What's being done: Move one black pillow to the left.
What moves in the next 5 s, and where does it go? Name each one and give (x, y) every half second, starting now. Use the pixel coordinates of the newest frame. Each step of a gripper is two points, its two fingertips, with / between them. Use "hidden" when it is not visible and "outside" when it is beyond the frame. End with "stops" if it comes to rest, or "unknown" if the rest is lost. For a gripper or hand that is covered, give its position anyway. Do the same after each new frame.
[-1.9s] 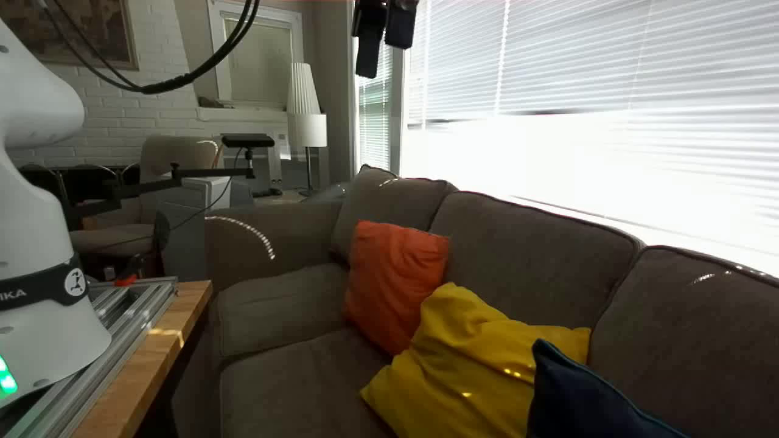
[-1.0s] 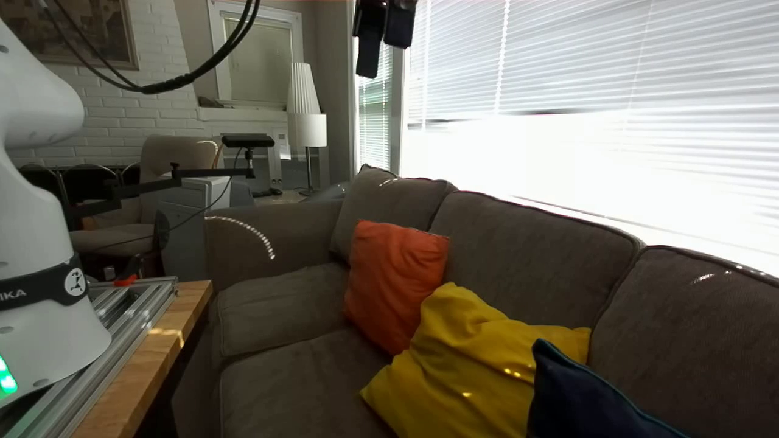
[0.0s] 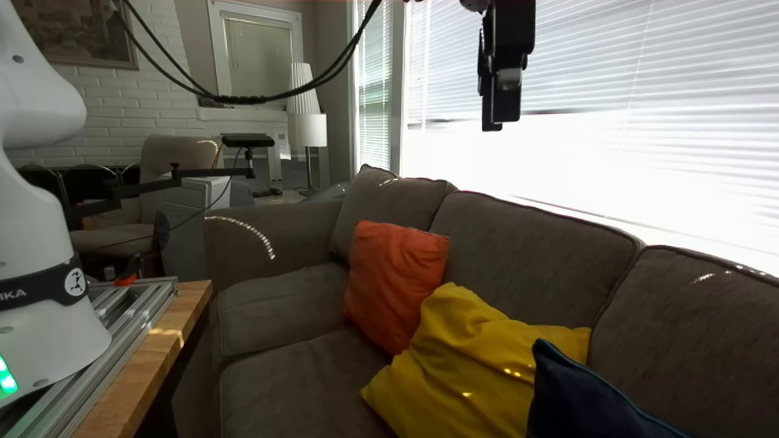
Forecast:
black pillow with teal piping: (589, 409) (589, 409) (589, 409) (589, 409) (589, 409) (589, 409) (589, 407) (589, 398) (581, 381) (534, 362) (485, 347)
gripper: (509, 120)/(496, 131) (606, 193)/(588, 178) (630, 322)/(618, 284) (580, 365)/(579, 331) (564, 370)/(562, 339) (566, 387)/(563, 364) (570, 381)/(569, 375) (564, 366)/(564, 364) (564, 312)/(565, 311) (510, 230)/(511, 231) (461, 192)/(462, 194)

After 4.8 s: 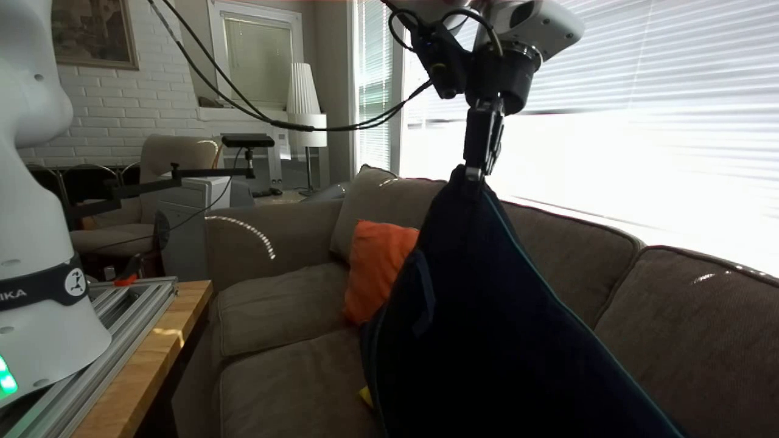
black pillow with teal piping: (493, 350) (474, 342) (456, 333) (436, 324) (399, 307) (368, 289) (344, 270) (349, 277) (358, 288) (368, 291) (367, 289)
gripper: (471, 200)/(472, 201) (460, 193)/(461, 194) (447, 196)/(448, 197) (390, 179)/(390, 180) (364, 171)/(364, 172) (350, 165)/(350, 165) (338, 162)/(338, 163) (345, 172)/(344, 172) (363, 189)/(363, 189) (381, 195)/(380, 195) (379, 197)/(379, 196)

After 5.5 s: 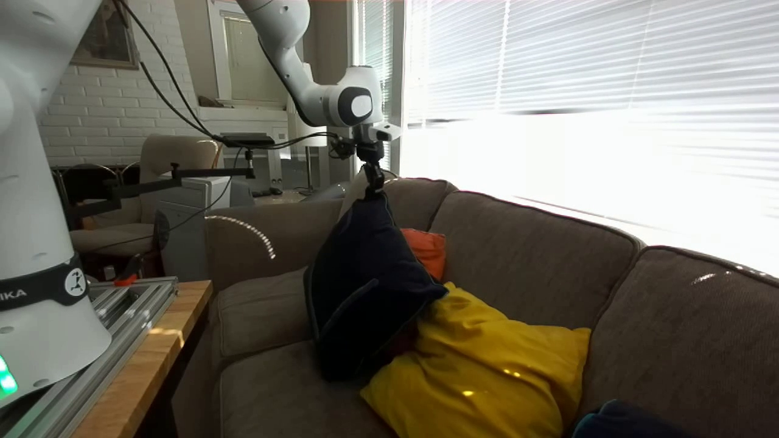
black pillow with teal piping: (365, 288) (368, 290) (363, 288) (354, 285) (347, 285) (346, 285) (344, 285) (341, 285) (335, 287) stops
gripper: (378, 199)/(377, 198) (386, 200)/(382, 194) (392, 196)/(387, 185) (407, 182)/(402, 172) (433, 179)/(432, 173) (441, 188)/(436, 181) (441, 196)/(443, 190) (440, 197)/(442, 191) (423, 213)/(434, 206) (397, 225)/(421, 223) (372, 236)/(402, 236)

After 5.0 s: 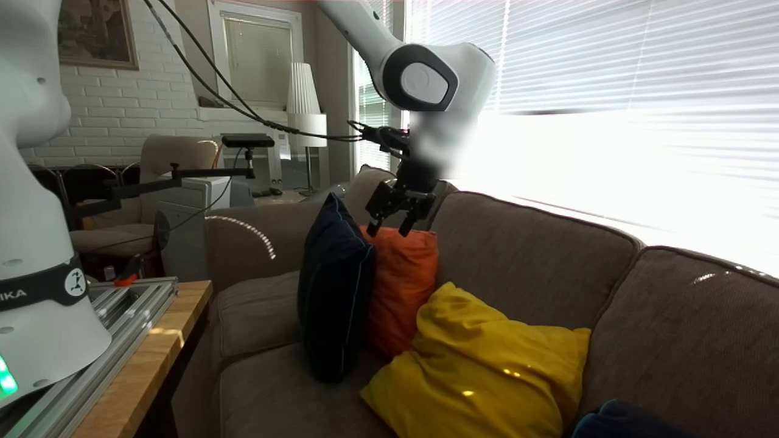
black pillow with teal piping: (335, 287) (335, 287) (335, 287) (335, 287) (335, 287) (335, 287) (336, 287) (341, 287) (352, 289) stops
gripper: (372, 236)/(402, 236) (363, 242)/(392, 241) (366, 250)/(400, 251) (356, 252)/(389, 255) (343, 255)/(373, 259) (347, 264)/(360, 266) (352, 260)/(354, 260) (375, 247)/(378, 247) (403, 247)/(405, 248) (420, 247)/(422, 247) (423, 249)/(431, 248)

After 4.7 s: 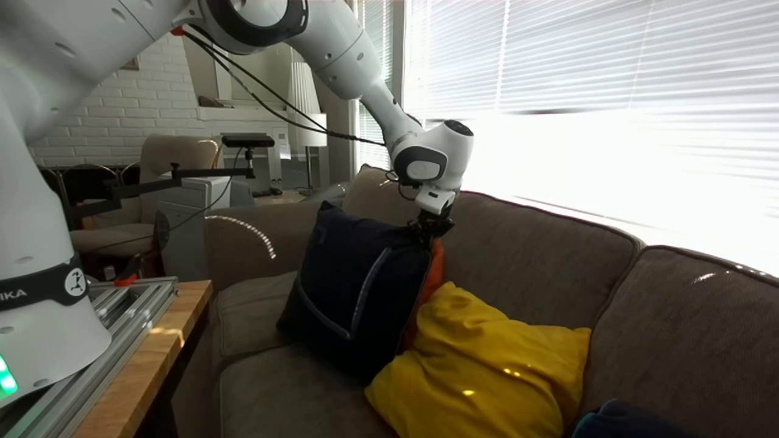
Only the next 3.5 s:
gripper: (423, 248)/(426, 248) (424, 248)/(440, 245) (432, 228)/(462, 221) (441, 211)/(473, 204) (444, 180)/(472, 174) (420, 176)/(435, 171) (397, 179)/(395, 176) (403, 174)/(382, 176)

